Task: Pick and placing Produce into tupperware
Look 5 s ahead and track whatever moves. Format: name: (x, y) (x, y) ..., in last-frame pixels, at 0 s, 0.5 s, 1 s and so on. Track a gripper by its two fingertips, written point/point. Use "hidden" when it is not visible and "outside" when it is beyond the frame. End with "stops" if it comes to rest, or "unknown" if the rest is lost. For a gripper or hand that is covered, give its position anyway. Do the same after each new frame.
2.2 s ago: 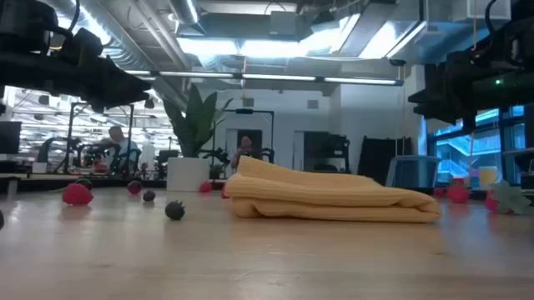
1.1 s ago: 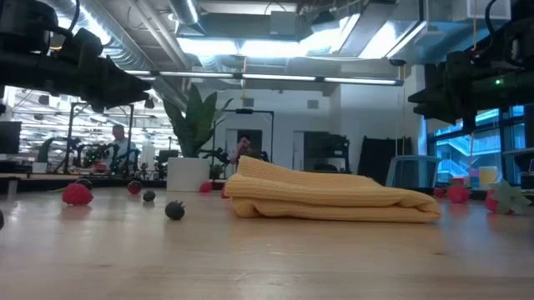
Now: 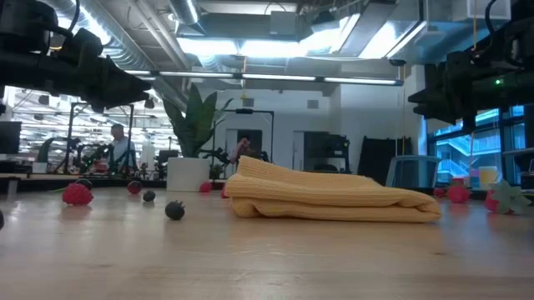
robot's right gripper: (413, 103)/(418, 114) (413, 103)/(418, 114) (413, 103)/(418, 114) (413, 103)/(418, 114) (413, 103)/(418, 114) (413, 100)/(418, 109) (413, 99)/(418, 109) (418, 57)/(417, 68) (432, 4)/(424, 19) outside/(423, 15) (415, 15)/(403, 41)

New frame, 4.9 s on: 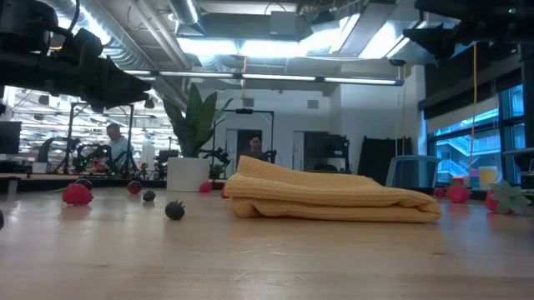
red strawberry with green leaves: (506, 198) (506, 198) (506, 198) (506, 198) (506, 198) (506, 198) (507, 198) (509, 198) (513, 199) (518, 200) (518, 200)
robot's right gripper: (420, 9)/(407, 35) (405, 51)/(401, 73) (459, 99)/(468, 117) (494, 136)/(503, 146) (528, 172)/(524, 172) outside outside outside outside outside outside

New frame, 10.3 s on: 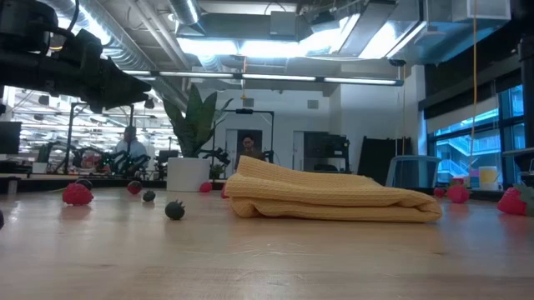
red strawberry with green leaves: (518, 201) (518, 201) (518, 201) (517, 201) (515, 198) (513, 193) (505, 132) hidden hidden hidden hidden

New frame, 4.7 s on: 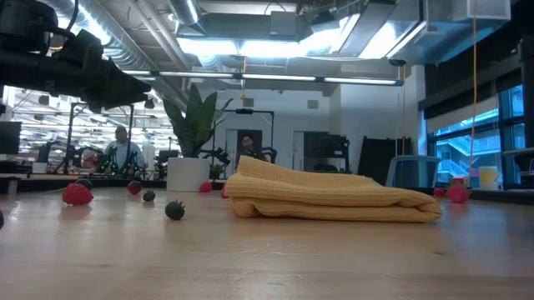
robot's right gripper: outside outside outside outside (457, 137)/(465, 131) (423, 145)/(433, 140) (437, 176)/(450, 174) (458, 183)/(472, 181) (449, 182)/(459, 180) (448, 182)/(462, 181) (437, 181)/(460, 181)

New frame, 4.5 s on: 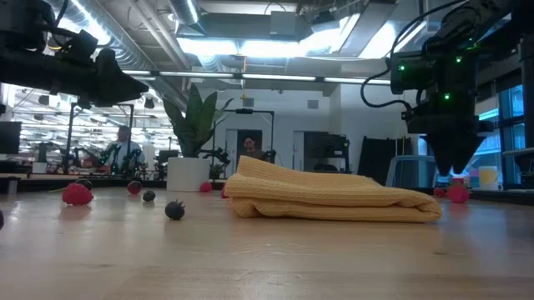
red raspberry: (458, 194) (458, 194) (458, 194) (458, 194) (461, 194) (459, 179) (456, 160) (453, 142) hidden hidden hidden
robot's right gripper: (447, 182)/(462, 181) (437, 181)/(461, 181) (441, 208)/(465, 207) (448, 208)/(465, 207) (455, 209)/(467, 208) (441, 186)/(449, 187) (430, 171)/(436, 172) (445, 150)/(449, 155) (532, 77)/(528, 95) outside outside

